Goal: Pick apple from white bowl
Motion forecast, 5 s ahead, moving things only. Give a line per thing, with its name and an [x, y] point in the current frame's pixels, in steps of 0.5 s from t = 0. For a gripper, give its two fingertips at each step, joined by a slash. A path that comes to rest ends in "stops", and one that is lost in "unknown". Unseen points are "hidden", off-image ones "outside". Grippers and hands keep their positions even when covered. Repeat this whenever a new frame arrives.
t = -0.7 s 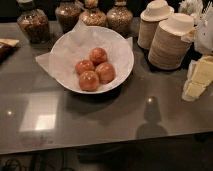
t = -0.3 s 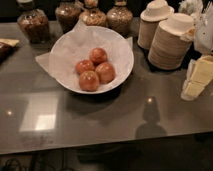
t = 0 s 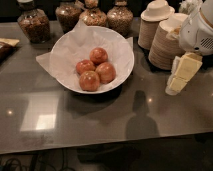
robot gripper: [170, 93]/[167, 36] [156, 88]/[155, 35] [144, 85]/[142, 36] [132, 81]/[130, 37] [120, 78]/[117, 38] [113, 71]/[110, 44] [111, 73]/[109, 46] [110, 76]/[108, 48] [108, 79]/[107, 53] [106, 81]/[105, 58] [105, 82]/[105, 60]

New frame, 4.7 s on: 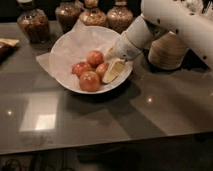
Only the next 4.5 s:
large red apple: [105, 73] [106, 73] [106, 73] [106, 72] [106, 72] [106, 70] [105, 67] [104, 59] [101, 51] [101, 52]
mottled red apple: [95, 59] [95, 59] [96, 59] [96, 59] [96, 59] [96, 59] [96, 60] [104, 68] [106, 71] [106, 71]
red-yellow apple: [90, 82] [91, 82] [92, 82] [92, 82] [92, 82] [92, 82] [91, 81] [93, 80] stops
robot gripper: [105, 82]/[104, 59] [105, 82]/[105, 60] [106, 82]/[106, 61] [106, 82]/[107, 62] [106, 82]/[107, 62] [106, 81]/[107, 61] [105, 78]/[105, 58] [104, 72]/[103, 50] [103, 65]/[98, 41] [105, 68]/[97, 40]

